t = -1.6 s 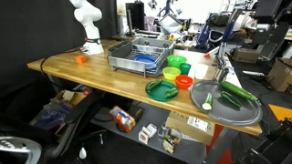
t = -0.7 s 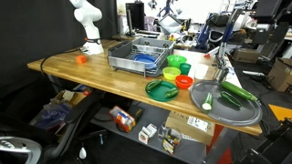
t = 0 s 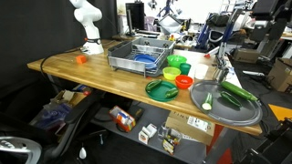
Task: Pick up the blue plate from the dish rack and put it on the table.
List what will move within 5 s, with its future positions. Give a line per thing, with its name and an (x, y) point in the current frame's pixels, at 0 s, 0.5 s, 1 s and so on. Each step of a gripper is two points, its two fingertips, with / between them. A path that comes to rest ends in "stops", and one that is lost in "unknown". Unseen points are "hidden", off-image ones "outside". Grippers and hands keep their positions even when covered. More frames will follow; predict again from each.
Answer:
gripper: (270, 38)/(255, 40) (249, 18)/(234, 22) (209, 20)/(194, 24) (209, 19)/(194, 23) (196, 4)/(181, 9) (169, 13)/(156, 18) (151, 22)/(139, 27) (152, 20)/(140, 25) (151, 20)/(140, 25) (147, 32)/(134, 35) (144, 42)/(132, 46)

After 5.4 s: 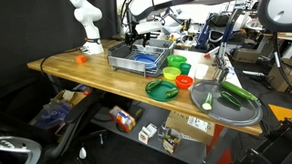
gripper: (143, 46)/(131, 50) (143, 46)/(131, 50) (143, 46)/(131, 50) (145, 47)/(133, 50) (146, 51)/(134, 54) (145, 54)/(133, 57) (145, 57)/(133, 60) (146, 58)/(134, 62) (145, 59)/(136, 63) (140, 63)/(137, 64) (138, 63)/(138, 64)

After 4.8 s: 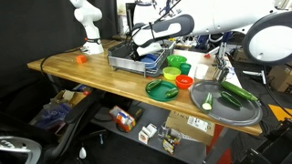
blue plate: (149, 61) (149, 60) (147, 58) (143, 51) (138, 42) (129, 36) (120, 41) (116, 54) (123, 69) (131, 77) (134, 80)
gripper: (138, 64)/(137, 64) (138, 62)/(138, 63) (137, 58)/(136, 58) (132, 49)/(132, 49) (127, 39)/(126, 39) (117, 30)/(116, 30) (102, 36)/(101, 36) (101, 56)/(100, 56) (110, 72)/(109, 73) (118, 81)/(117, 82) (121, 82)/(120, 82)

